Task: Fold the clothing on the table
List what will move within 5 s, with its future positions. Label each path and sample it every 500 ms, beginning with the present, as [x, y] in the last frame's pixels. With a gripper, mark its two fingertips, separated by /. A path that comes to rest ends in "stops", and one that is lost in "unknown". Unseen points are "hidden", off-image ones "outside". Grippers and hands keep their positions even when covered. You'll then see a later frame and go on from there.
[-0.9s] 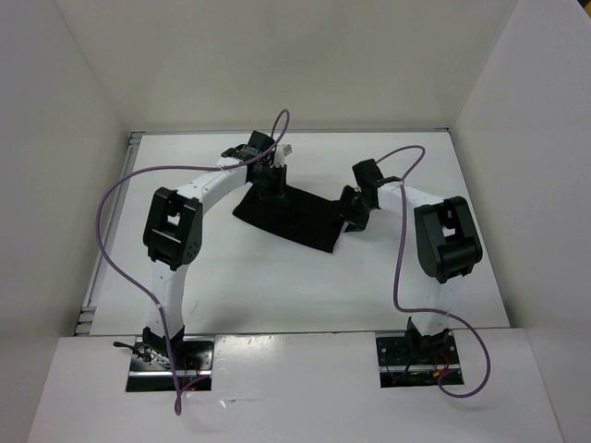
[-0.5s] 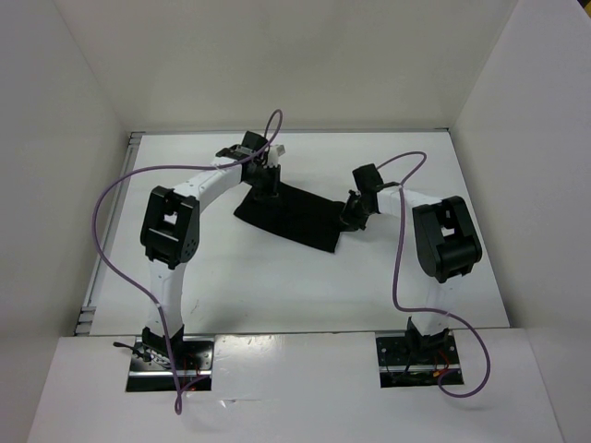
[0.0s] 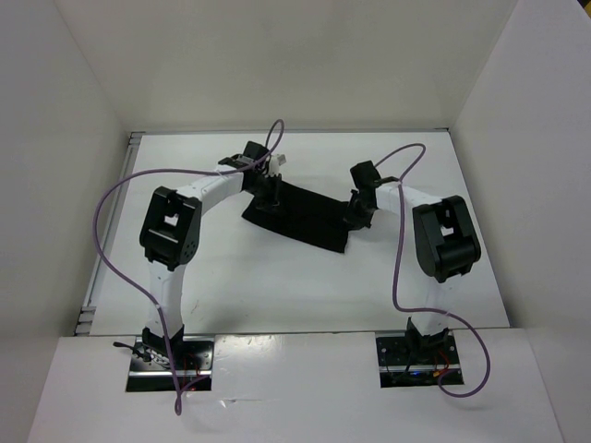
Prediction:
black cloth garment: [299, 217] [316, 221] [316, 211] [308, 209] [297, 212] [292, 209] [285, 206] [278, 203] stops
robot's left gripper: [285, 214]/[285, 214] [279, 216]/[279, 216] [276, 217]/[276, 217] [277, 220]/[277, 220] [275, 224]/[275, 224] [274, 226]/[274, 226] [272, 226]/[272, 226] [261, 221]/[261, 221] [245, 171]/[246, 171] [251, 175]/[252, 175] [275, 171]/[275, 171]
robot's right gripper: [348, 229]/[348, 229] [366, 233]/[366, 233] [366, 207]/[366, 207] [321, 189]/[321, 189] [295, 199]/[295, 199] [285, 205]/[285, 205] [273, 191]/[273, 191] [253, 188]/[259, 189] [269, 159]/[271, 160] [332, 203]/[332, 203] [315, 187]/[315, 187]

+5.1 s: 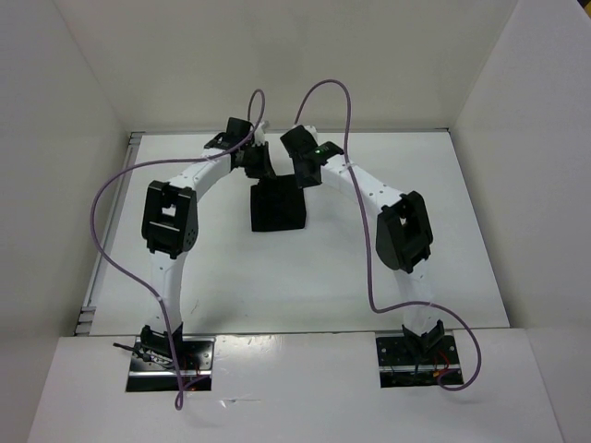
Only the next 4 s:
robot's left gripper: [276, 178]/[276, 178] [270, 196]/[270, 196] [269, 195]/[269, 195] [267, 194]/[267, 194] [260, 193]/[260, 193] [243, 217]/[243, 217] [238, 228]/[238, 228] [236, 225]/[236, 225] [233, 215]/[244, 215]
robot's right gripper: [310, 183]/[310, 183] [295, 181]/[295, 181] [282, 209]/[282, 209] [259, 229]/[259, 229] [274, 193]/[274, 193] [269, 198]/[269, 198] [250, 220]/[250, 220] [251, 224]/[251, 224] [310, 195]/[331, 196]

